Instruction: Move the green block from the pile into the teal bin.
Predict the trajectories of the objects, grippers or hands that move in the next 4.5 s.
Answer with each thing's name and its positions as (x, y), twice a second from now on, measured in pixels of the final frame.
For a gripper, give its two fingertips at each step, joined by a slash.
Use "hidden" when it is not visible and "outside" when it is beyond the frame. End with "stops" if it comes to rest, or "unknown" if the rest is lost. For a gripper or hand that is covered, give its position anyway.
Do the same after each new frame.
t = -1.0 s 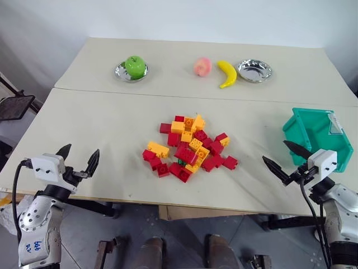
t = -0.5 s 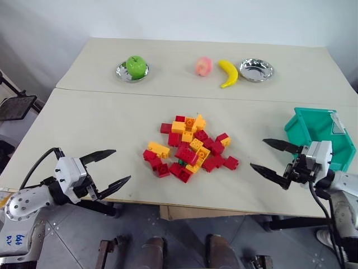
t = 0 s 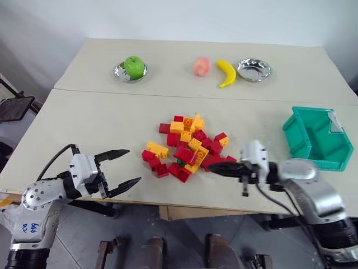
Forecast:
green block: (182, 161) hidden (195, 123) (195, 124) (196, 125) (196, 125) (192, 125) (196, 115) (321, 95) (315, 134)
left gripper: (130, 151)/(141, 178) (123, 143)/(137, 168) (123, 139)/(138, 163) (124, 138)/(140, 162) (126, 138)/(141, 161) (128, 138)/(142, 162) (129, 139)/(144, 163) (139, 132)/(154, 157) (169, 131)/(180, 161) (162, 132)/(174, 160)
right gripper: (208, 166)/(207, 168) (172, 151)/(171, 153) (189, 126)/(188, 128) (195, 124)/(190, 133) (201, 122)/(192, 137) (199, 118)/(187, 135) (193, 118)/(182, 132) (199, 110)/(188, 118) (324, 91)/(308, 95) (327, 115)/(316, 122)

